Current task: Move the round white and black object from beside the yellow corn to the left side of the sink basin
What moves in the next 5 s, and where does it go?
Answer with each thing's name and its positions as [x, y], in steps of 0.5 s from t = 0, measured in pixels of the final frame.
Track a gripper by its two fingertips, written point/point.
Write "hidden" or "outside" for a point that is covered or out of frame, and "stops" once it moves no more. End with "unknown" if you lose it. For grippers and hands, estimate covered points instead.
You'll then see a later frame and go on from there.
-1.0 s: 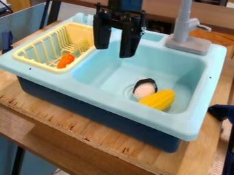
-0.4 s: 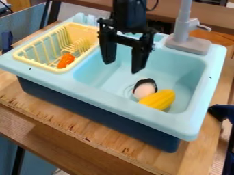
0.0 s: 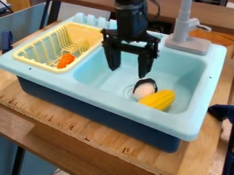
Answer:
white and black round toy: [145, 90] [145, 90] [143, 88] [139, 85] [134, 81] [120, 73] [107, 67] [108, 69] [112, 75] [116, 80] [119, 84]
black robot gripper: [115, 69]/[143, 77] [124, 79]/[152, 81] [130, 83]/[155, 86] [129, 80]/[150, 85] [129, 77]/[146, 83] [117, 69]/[132, 76] [105, 63]/[119, 70] [104, 64]/[119, 71] [107, 66]/[124, 74] [109, 68]/[129, 77] [111, 69]/[132, 79]

